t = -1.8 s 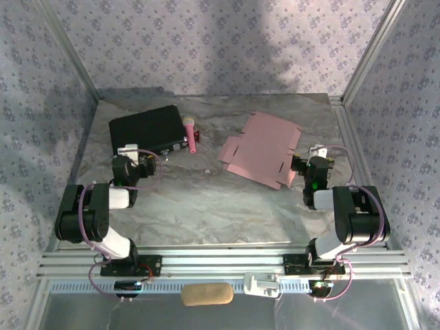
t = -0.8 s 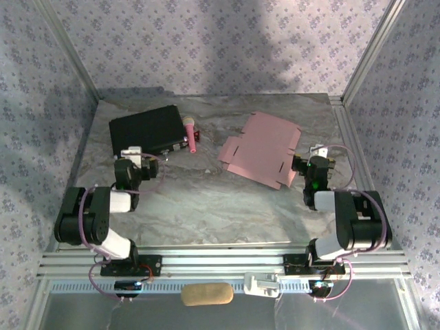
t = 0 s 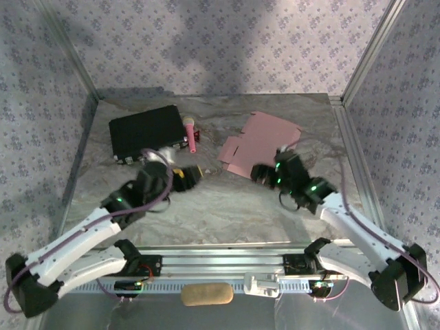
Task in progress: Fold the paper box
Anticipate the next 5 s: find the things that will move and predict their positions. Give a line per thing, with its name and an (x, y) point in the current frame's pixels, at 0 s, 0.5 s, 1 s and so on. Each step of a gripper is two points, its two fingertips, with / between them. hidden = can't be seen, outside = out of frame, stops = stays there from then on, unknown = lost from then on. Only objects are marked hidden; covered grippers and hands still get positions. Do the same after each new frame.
pink and white paper box: (262, 150) (262, 150) (262, 150) (262, 154) (260, 156) (258, 155) (256, 154) (254, 152) stops
robot's left gripper: (181, 171)/(197, 168) (214, 198)/(230, 192) (242, 190)/(254, 181) (243, 185)/(254, 176) (240, 184)/(246, 176) (239, 184)/(243, 175) (238, 180)/(239, 179) (231, 182)/(234, 178) (224, 185)/(230, 176) (221, 173)/(226, 167) (207, 149)/(214, 144)
robot's right gripper: (256, 169)/(275, 175) (284, 155)/(297, 169) (290, 140)/(301, 153) (280, 148)/(289, 161) (279, 154)/(284, 166) (278, 153)/(282, 164) (278, 156)/(281, 166) (278, 160)/(279, 163) (282, 152)/(282, 152) (278, 157)/(281, 165) (276, 155)/(279, 162)

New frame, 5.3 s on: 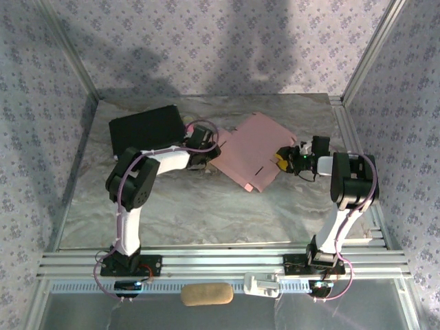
pink and white paper box: (251, 151) (254, 147) (259, 142) (260, 141) (253, 143) (239, 141) (233, 142) (237, 143) (249, 144) (257, 143) (256, 137)
robot's left gripper: (209, 155)/(216, 151) (210, 155)/(217, 151) (210, 162)/(220, 151) (220, 157)/(225, 143) (223, 142)/(223, 142) (214, 129)/(214, 129) (212, 140)/(212, 140) (211, 140)/(211, 140) (198, 143)/(216, 129) (189, 142)/(211, 150) (203, 129)/(218, 138)
robot's right gripper: (275, 154)/(277, 162) (273, 152)/(273, 153) (280, 140)/(280, 140) (282, 140)/(282, 140) (285, 143)/(284, 152) (285, 154)/(285, 167) (247, 157)/(248, 170) (244, 154)/(244, 160) (263, 144)/(263, 144) (274, 131)/(274, 131) (275, 131)/(275, 132)

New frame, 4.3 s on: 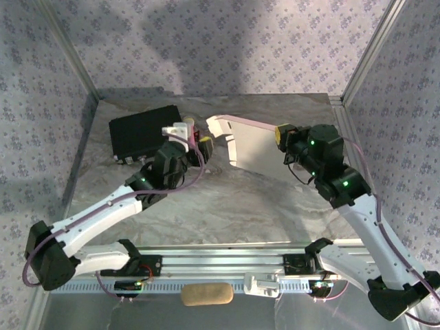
pink and white paper box: (257, 145) (256, 139) (256, 133) (255, 127) (247, 152) (247, 168) (248, 171) stops
robot's left gripper: (185, 138)/(207, 139) (198, 130)/(218, 141) (215, 128)/(216, 128) (208, 117)/(208, 117) (209, 149)/(209, 149) (209, 163)/(209, 164) (209, 165)/(209, 165) (209, 165)/(209, 165) (203, 165)/(209, 167) (211, 147)/(223, 146) (216, 158)/(227, 153)
robot's right gripper: (277, 129)/(277, 129) (274, 132)/(274, 132) (279, 129)/(279, 130) (290, 94)/(292, 118) (266, 115)/(275, 136) (243, 126)/(251, 142) (235, 132)/(239, 143) (235, 136)/(236, 141) (235, 142)/(235, 142) (238, 143)/(238, 143) (239, 143)/(239, 143)

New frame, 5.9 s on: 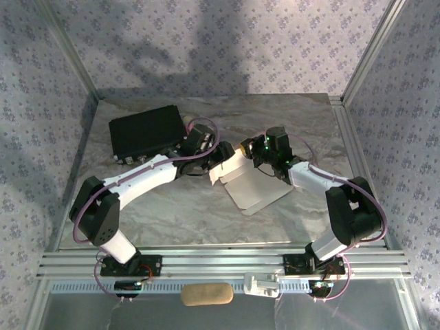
pink and white paper box: (251, 172) (251, 173) (256, 175) (259, 179) (261, 181) (263, 182) (241, 168) (239, 167) stops
robot's left gripper: (221, 159)/(232, 152) (226, 156)/(231, 152) (198, 159)/(206, 156) (198, 175)/(201, 174) (218, 176)/(220, 177) (226, 176)/(229, 178) (207, 166)/(212, 169) (199, 166)/(203, 168) (202, 168)/(206, 170) stops
robot's right gripper: (240, 145)/(240, 145) (244, 144)/(244, 144) (247, 146)/(247, 146) (248, 154)/(248, 154) (248, 154)/(248, 154) (248, 154)/(248, 154) (230, 141)/(230, 141) (224, 141)/(224, 141) stops

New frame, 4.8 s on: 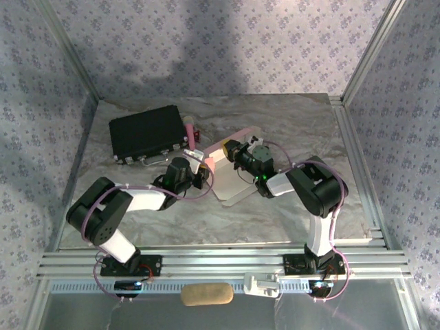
robot's left gripper: (203, 166)/(208, 168) (202, 163)/(208, 165) (204, 161)/(208, 162) (206, 160)/(206, 160) (204, 157)/(207, 157) (203, 157)/(203, 157) (198, 156)/(204, 155) (200, 156)/(201, 156) (197, 149)/(198, 149) (202, 150)/(202, 150) (202, 155)/(203, 155)
robot's right gripper: (222, 143)/(222, 143) (222, 143)/(222, 143) (223, 143)/(223, 143) (224, 143)/(224, 143) (224, 143)/(224, 143) (223, 144)/(223, 144) (224, 144)/(224, 144) (224, 144)/(224, 149) (248, 128)/(251, 141) (263, 130)/(270, 146) (265, 132)/(271, 145)

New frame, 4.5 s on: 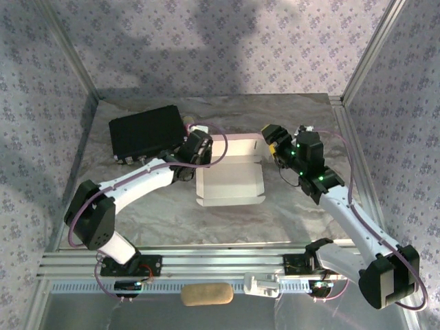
robot's right gripper: (263, 130)/(270, 146) (265, 131)/(271, 144) (260, 129)/(266, 141) (253, 130)/(259, 140) (259, 144)/(265, 151) (259, 155)/(264, 159) (259, 156)/(268, 163) (258, 157)/(266, 162) (259, 153)/(264, 156) (254, 151)/(259, 154) (245, 151)/(252, 153)

